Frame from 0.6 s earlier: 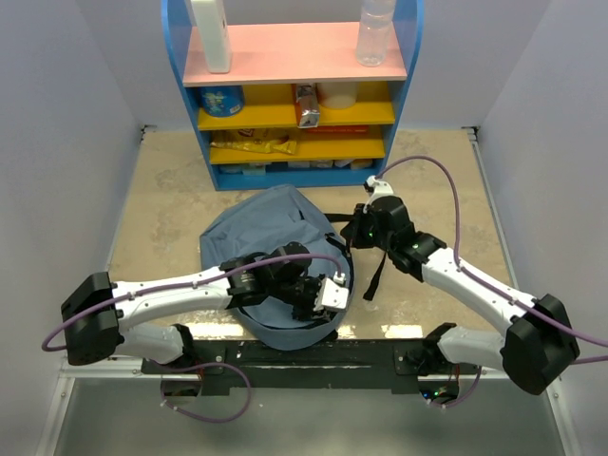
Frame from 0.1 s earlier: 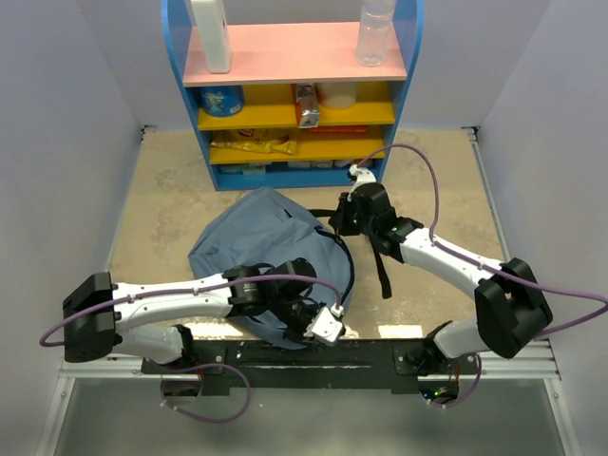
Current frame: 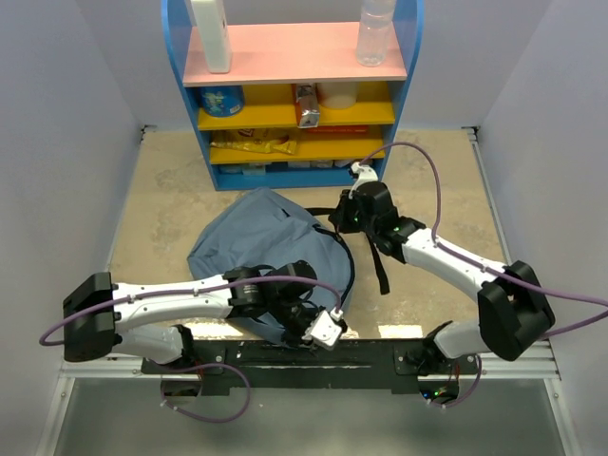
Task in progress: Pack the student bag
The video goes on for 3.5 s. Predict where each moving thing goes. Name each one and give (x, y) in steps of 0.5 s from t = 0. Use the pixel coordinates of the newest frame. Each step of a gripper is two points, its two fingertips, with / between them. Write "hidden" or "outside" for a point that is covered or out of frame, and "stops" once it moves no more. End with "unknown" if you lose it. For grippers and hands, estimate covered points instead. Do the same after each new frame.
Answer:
blue backpack: (271, 266) (269, 265) (269, 265) (273, 271) (277, 277) (288, 261) (295, 246) (295, 246)
robot's left gripper: (325, 344)/(319, 356) (335, 263)/(344, 299) (347, 283)/(358, 315) (349, 295)/(349, 295) (345, 339)/(345, 340) (372, 277)/(363, 316) (335, 216)/(331, 262) (241, 185)/(264, 223)
robot's right gripper: (331, 217)/(331, 217) (332, 210)/(332, 210) (333, 213)/(333, 213) (334, 215)/(334, 215) (331, 224)/(331, 224) (321, 184)/(321, 184) (309, 165)/(336, 165) (338, 194)/(368, 192)

